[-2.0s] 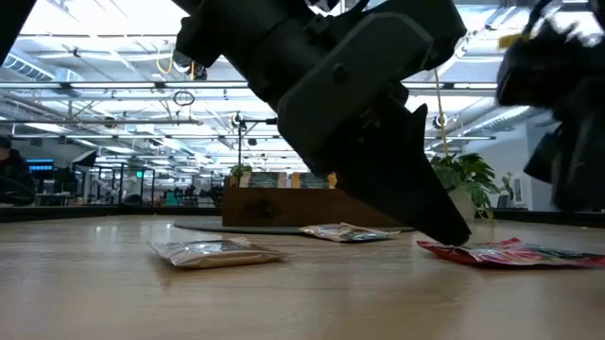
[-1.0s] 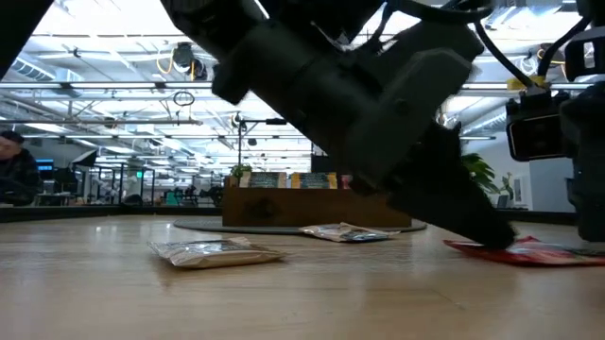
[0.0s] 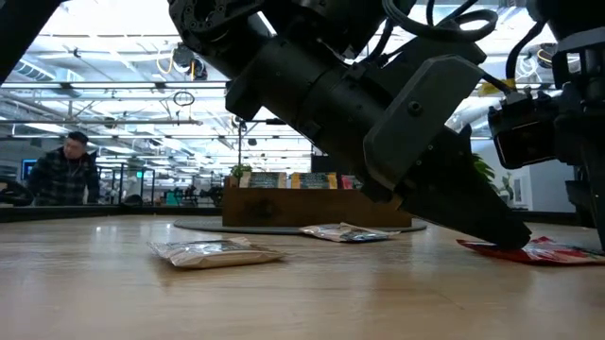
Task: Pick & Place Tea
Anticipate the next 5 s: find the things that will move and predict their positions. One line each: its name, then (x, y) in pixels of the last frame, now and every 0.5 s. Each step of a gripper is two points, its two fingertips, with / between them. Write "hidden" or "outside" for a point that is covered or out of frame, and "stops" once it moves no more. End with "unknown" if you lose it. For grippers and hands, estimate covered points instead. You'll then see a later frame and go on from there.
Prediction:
red tea packet: (549, 252) (549, 253) (548, 255) (545, 255) (513, 250) (506, 249) (509, 242) (520, 230) (503, 216) (435, 172) (378, 145)
left gripper: (519, 246)/(527, 238) (523, 246)/(530, 239) (530, 248)/(538, 241) (528, 249)/(536, 242) (462, 250)/(470, 243) (449, 253)/(457, 248) (491, 258)/(499, 252) (505, 257)/(513, 251) (408, 214)/(417, 208) (284, 192)/(298, 185) (217, 202)/(236, 192)
right gripper: (603, 251)/(603, 241) (601, 250)/(603, 240) (586, 250)/(603, 239) (582, 250)/(603, 238) (577, 250)/(600, 236) (567, 248)/(588, 236) (553, 238)/(569, 244) (546, 238)/(557, 245) (527, 226)/(527, 220) (457, 174)/(451, 167) (395, 143)/(392, 138)

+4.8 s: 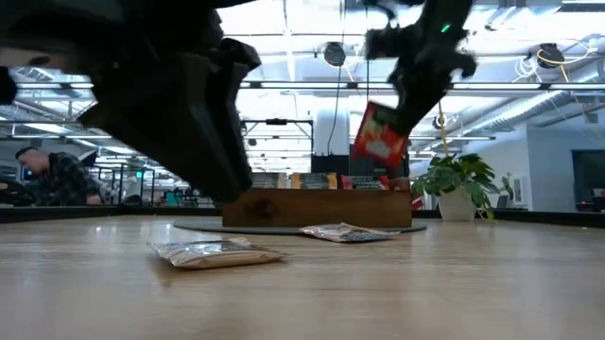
red tea packet: (382, 134) (373, 161) (369, 171) (370, 160) (372, 164) (374, 171) (375, 175) (375, 177) (375, 177) (377, 171) (377, 163)
left gripper: (227, 200)/(246, 191) (202, 205)/(222, 195) (222, 203)/(237, 193) (234, 209)/(248, 200) (238, 210)/(251, 201) (240, 210)/(252, 201) (237, 211)/(249, 202) (232, 212)/(244, 202) stops
right gripper: (399, 133)/(395, 127) (389, 159)/(388, 154) (390, 180)/(389, 175) (391, 162)/(389, 157) (388, 155)/(384, 150) (383, 152)/(378, 147) (381, 142)/(379, 137) (380, 127)/(385, 123) (396, 163)/(401, 159) (389, 172)/(390, 166) (393, 155)/(395, 150)

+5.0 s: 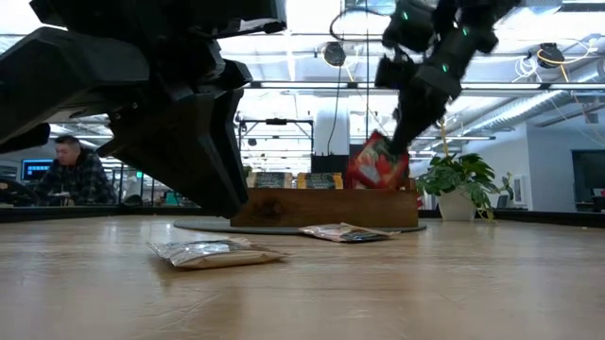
red tea packet: (377, 163) (372, 161) (377, 161) (373, 162) (377, 151) (359, 165) (367, 153) (398, 134) (392, 127) (385, 121) (379, 115)
left gripper: (232, 214)/(244, 204) (168, 192)/(186, 179) (156, 183)/(175, 168) (157, 178)/(175, 164) (159, 178)/(177, 164) (115, 170)/(136, 154) (141, 166)/(161, 151) (302, 112)/(310, 106) (332, 107)/(338, 101) (362, 101)/(367, 96) (378, 102)/(382, 97)
right gripper: (393, 155)/(395, 150) (381, 147)/(382, 142) (389, 150)/(388, 146) (387, 154)/(385, 149) (389, 140)/(388, 135) (369, 161)/(367, 156) (379, 145)/(377, 141) (413, 133)/(411, 127) (409, 126)/(406, 120) (404, 119)/(401, 114) (401, 114)/(397, 108)

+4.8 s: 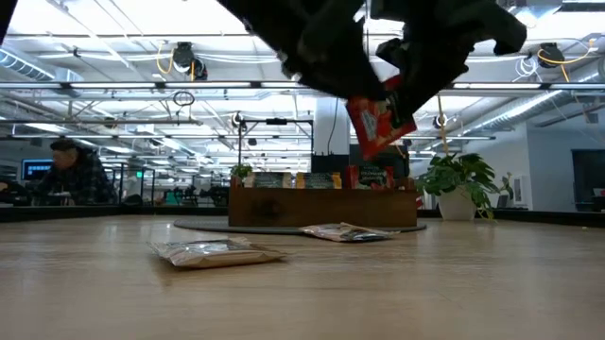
red tea packet: (381, 117) (377, 112) (376, 102) (382, 61) (401, 12) (411, 0) (400, 25) (392, 72) (382, 121) (376, 179) (374, 192)
left gripper: (380, 98)/(384, 94) (375, 107)/(380, 102) (374, 108)/(379, 102) (377, 70)/(382, 64) (398, 16)/(402, 11) (407, 4)/(412, 0) (399, 26)/(409, 16) (320, 57)/(328, 48) (225, 104)/(232, 97) (196, 139)/(204, 129) (192, 142)/(201, 131)
right gripper: (402, 115)/(398, 110) (399, 112)/(396, 106) (406, 88)/(395, 82) (441, 51)/(406, 29) (462, 77)/(435, 30) (448, 69)/(435, 17) (426, 39)/(421, 24) (406, 68)/(406, 63) (386, 114)/(389, 108) (380, 172)/(382, 167) (372, 184)/(377, 178)

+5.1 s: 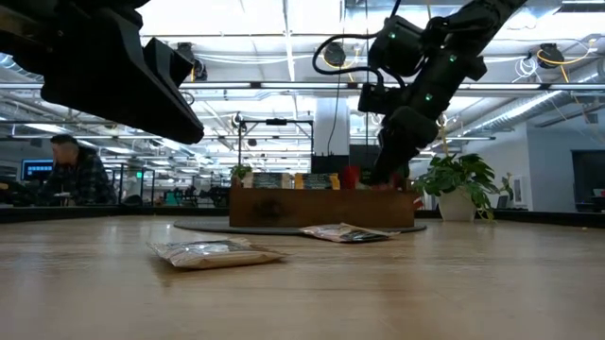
tan tea packet: (216, 253) (216, 253) (216, 253) (216, 253) (216, 253) (216, 253) (216, 253) (216, 250) (214, 247) (187, 246) (177, 235)
left gripper: (192, 142)/(200, 131) (187, 147)/(196, 137) (182, 152)/(191, 142) (200, 155)/(209, 147) (145, 199)/(161, 190) (138, 216)/(152, 208) (140, 221)/(152, 213) (145, 226)/(156, 219) (157, 195)/(164, 169) (134, 209)/(137, 190) (163, 220)/(131, 222)
right gripper: (371, 184)/(376, 178) (407, 150)/(403, 140) (444, 116)/(430, 102) (440, 122)/(435, 95) (378, 141)/(372, 107) (302, 203)/(294, 188) (285, 211)/(278, 202) (278, 240)/(275, 230) (271, 255)/(270, 245) (241, 255)/(242, 245) (233, 255)/(233, 245)

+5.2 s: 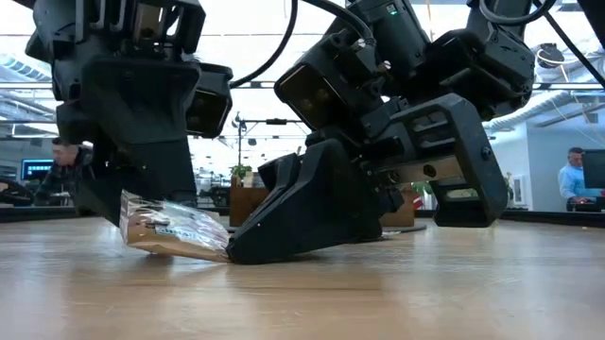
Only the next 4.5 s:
tan tea packet: (177, 230) (190, 219) (196, 152) (217, 98) (241, 106) (257, 115) (265, 114) (261, 117) (265, 107) (275, 129)
left gripper: (182, 219)/(133, 230) (176, 219)/(160, 219) (171, 161)/(175, 155) (192, 114)/(197, 107) (217, 124)/(223, 116) (235, 131)/(240, 124) (246, 129)/(251, 122) (204, 144)/(205, 130) (132, 134)/(140, 125) (122, 128)/(131, 120)
right gripper: (233, 255)/(233, 245) (249, 254)/(250, 243) (334, 165)/(322, 138) (356, 89)/(311, 44) (315, 92)/(281, 51) (285, 83)/(275, 57) (273, 75)/(273, 65) (268, 79)/(271, 72) (275, 81)/(278, 77) (282, 107)/(285, 103)

